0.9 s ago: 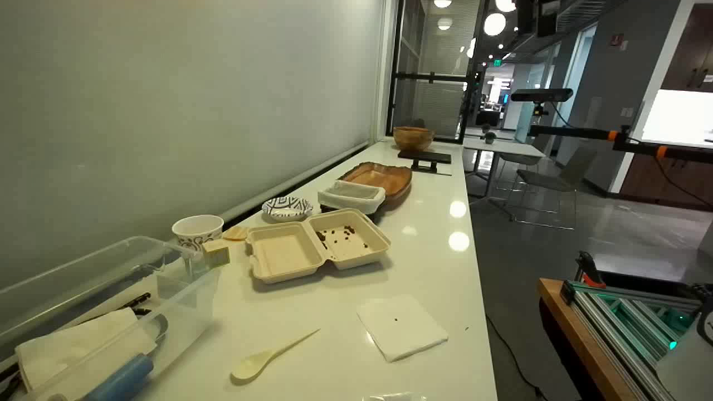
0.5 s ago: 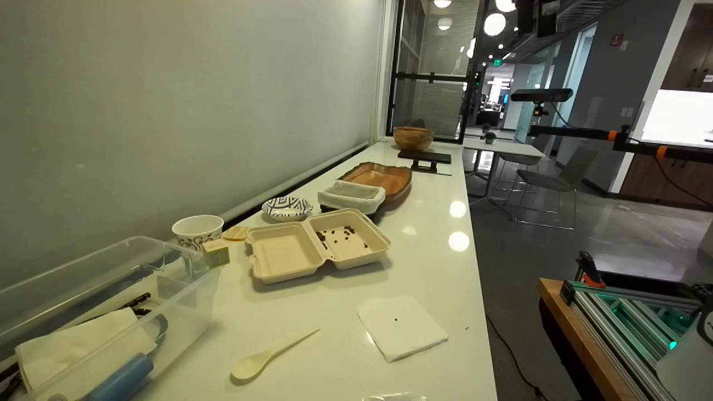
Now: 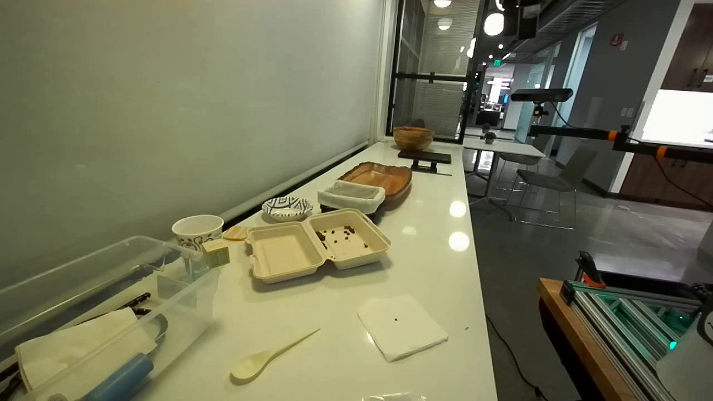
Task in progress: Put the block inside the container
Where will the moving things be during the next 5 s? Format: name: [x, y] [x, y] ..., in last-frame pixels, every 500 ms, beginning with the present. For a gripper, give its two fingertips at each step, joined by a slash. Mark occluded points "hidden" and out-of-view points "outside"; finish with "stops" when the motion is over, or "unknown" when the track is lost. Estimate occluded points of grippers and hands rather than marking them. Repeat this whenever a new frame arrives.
small wooden block: [216, 253] [216, 253] [216, 253] [216, 253] [216, 253] [216, 253] [216, 253] [216, 253] [211, 256] [212, 247] [234, 222]
gripper: [509, 35]/[524, 39] [446, 75]/[442, 81] [379, 106]/[343, 107] [323, 140]/[271, 137] [295, 177]/[238, 178] [292, 176]/[234, 177] [269, 208]/[212, 214] [247, 237]/[188, 245] [227, 250]/[183, 256] [227, 249]/[201, 253] [238, 200]/[212, 199]

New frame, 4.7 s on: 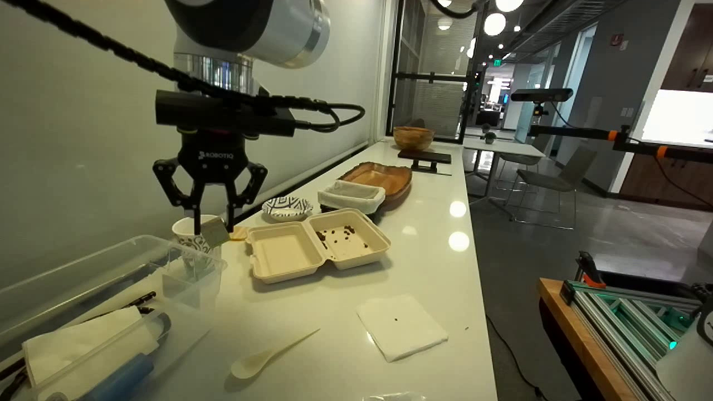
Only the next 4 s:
small wooden block: [215, 232] [251, 214] [286, 196] [282, 207] [278, 218] [277, 229] [283, 237] stops
gripper: [229, 230]/[202, 232] [259, 188]/[236, 187] [296, 195]/[279, 192] [299, 204]/[284, 199] [285, 222]/[270, 216] [285, 230]/[271, 225] [292, 225]/[261, 217] [313, 173]/[265, 175] [319, 153]/[268, 165]

